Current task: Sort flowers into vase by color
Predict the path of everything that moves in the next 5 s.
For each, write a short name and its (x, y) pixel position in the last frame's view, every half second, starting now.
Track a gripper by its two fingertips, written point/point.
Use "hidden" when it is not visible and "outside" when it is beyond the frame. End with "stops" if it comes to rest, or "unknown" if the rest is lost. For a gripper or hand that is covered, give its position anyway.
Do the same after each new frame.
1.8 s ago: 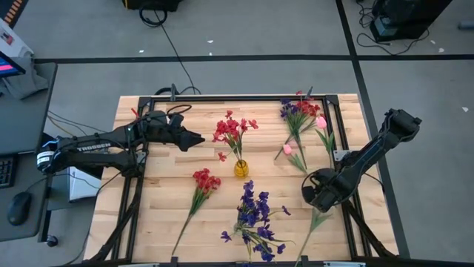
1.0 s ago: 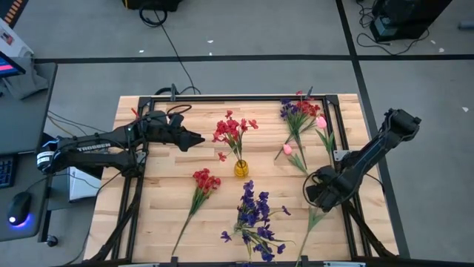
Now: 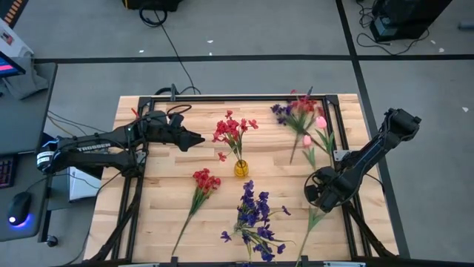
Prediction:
pink tulip: (312, 161) (305, 164) (298, 162) (294, 149) (294, 132) (306, 121) (327, 116) (363, 121) (347, 133) (331, 146) (326, 137)
robot's left gripper: (201, 136)/(205, 140) (201, 135)/(205, 139) (201, 135)/(205, 139) (201, 135)/(205, 139) (201, 134)/(205, 139) (201, 134)/(205, 139) (202, 135)/(207, 138) (202, 129)/(208, 130) (201, 128)/(207, 132) (199, 129)/(206, 133) (197, 132)/(205, 136)
robot's right gripper: (323, 193)/(323, 193) (316, 195)/(317, 195) (309, 192)/(309, 192) (303, 181)/(303, 181) (303, 164)/(303, 164) (308, 153)/(308, 153) (323, 153)/(323, 153) (350, 160)/(350, 160) (339, 165)/(339, 165) (337, 166)/(337, 165) (331, 159)/(331, 159)

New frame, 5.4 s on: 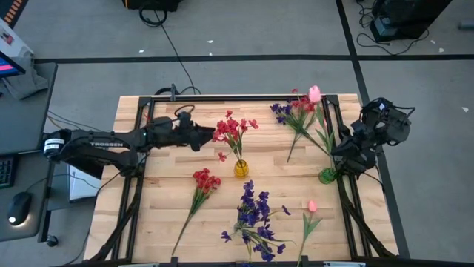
pink tulip: (324, 125) (326, 117) (328, 115) (332, 129) (334, 136) (333, 131) (327, 128) (318, 130) (310, 130) stops
robot's left gripper: (216, 129)/(219, 133) (208, 109)/(211, 114) (231, 104)/(234, 115) (248, 121)/(251, 132) (288, 138)/(292, 148) (305, 133)/(311, 143) (306, 130)/(312, 140) (308, 134)/(313, 144) (309, 136)/(313, 146) (309, 136)/(312, 142) (310, 140)/(311, 141)
robot's right gripper: (330, 154)/(330, 153) (329, 148)/(329, 148) (324, 152)/(324, 152) (341, 155)/(341, 155) (347, 168)/(347, 168) (338, 161)/(338, 161) (329, 169)/(329, 169) (320, 169)/(320, 169) (310, 172)/(310, 172) stops

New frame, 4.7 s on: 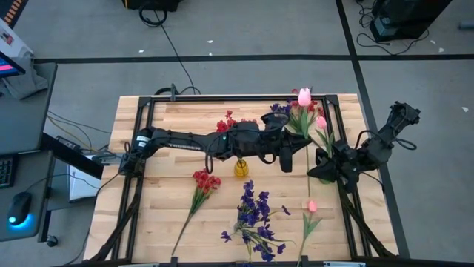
pink tulip: (306, 133) (308, 132) (306, 134) (309, 140) (315, 146) (316, 148) (316, 150) (316, 152) (320, 151) (329, 146) (336, 141)
robot's left gripper: (310, 138)/(311, 140) (310, 139)/(311, 139) (309, 142)/(309, 143) (311, 150)/(311, 150) (318, 155)/(318, 155) (319, 153)/(319, 153) (319, 157)/(319, 157) (319, 159)/(320, 159) (319, 155)/(320, 159) (318, 151)/(318, 159) (315, 150)/(312, 157)
robot's right gripper: (308, 174)/(308, 174) (315, 170)/(313, 169) (331, 157)/(325, 154) (344, 158)/(339, 154) (343, 154)/(340, 149) (328, 145)/(327, 140) (316, 151)/(316, 145) (314, 151)/(314, 150) (322, 144)/(322, 144) (332, 141)/(332, 141) (338, 137)/(338, 137)

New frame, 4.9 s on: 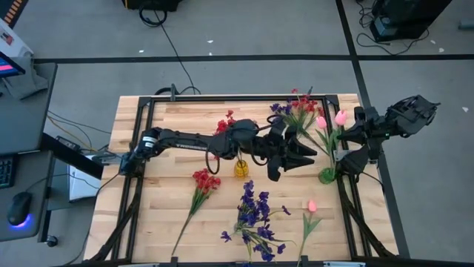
pink tulip: (335, 142) (336, 139) (336, 141) (332, 149) (332, 149) (335, 146) (335, 147) (334, 149) (333, 151) (335, 155) (336, 159)
pink tulip: (327, 144) (327, 144) (327, 144) (329, 157) stops
green glass vase: (327, 176) (327, 176) (327, 176) (332, 185) stops
robot's left gripper: (316, 153)/(313, 160) (305, 143)/(304, 152) (303, 147)/(302, 156) (302, 148)/(302, 156) stops
robot's right gripper: (337, 138)/(337, 138) (338, 134)/(338, 134) (338, 135)/(338, 135) (332, 144)/(332, 144) (333, 145)/(333, 145) (336, 141)/(336, 141) (336, 144)/(336, 144) (336, 144)/(336, 144) (333, 147)/(333, 147) (335, 153)/(335, 153) (337, 156)/(337, 156)

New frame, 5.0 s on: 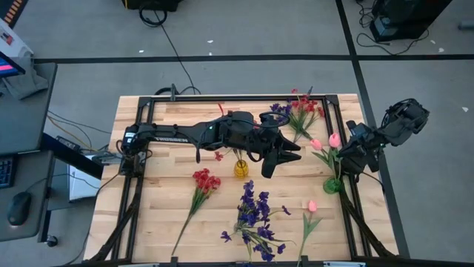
pink tulip: (336, 159) (337, 161) (338, 162) (338, 166) (338, 169) (337, 172) (334, 174) stops
pink tulip: (327, 160) (327, 160) (327, 160) (326, 166) (325, 172) (324, 176) stops
robot's left gripper: (299, 149)/(300, 157) (299, 149)/(300, 157) (298, 150)/(299, 158) (298, 150)/(299, 158) (298, 150)/(299, 159) (298, 150)/(299, 159) (298, 150)/(299, 159) (291, 137)/(292, 146) (241, 107)/(247, 114) (187, 99)/(194, 105) (159, 99)/(166, 105)
robot's right gripper: (337, 156)/(337, 156) (338, 158)/(338, 158) (340, 161)/(340, 160) (336, 165)/(335, 165) (338, 169)/(337, 166) (342, 174)/(338, 167) (344, 170)/(341, 164) (349, 146)/(347, 140) (345, 134)/(343, 128) (343, 116)/(343, 112) (343, 101)/(344, 98)

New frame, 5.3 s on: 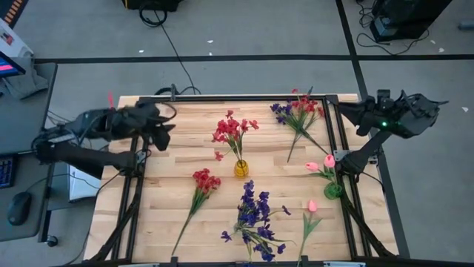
robot's left gripper: (170, 119)/(175, 125) (186, 143)/(189, 147) (195, 149)/(197, 152) (195, 148)/(196, 151) (195, 147)/(196, 150) (194, 146)/(196, 149) stops
robot's right gripper: (337, 107)/(338, 104) (333, 109)/(334, 106) (312, 132)/(314, 129) (296, 128)/(299, 125) (288, 114)/(292, 113) (292, 110)/(297, 111) (294, 115)/(300, 116) (296, 126)/(302, 128) (292, 129)/(298, 132) stops

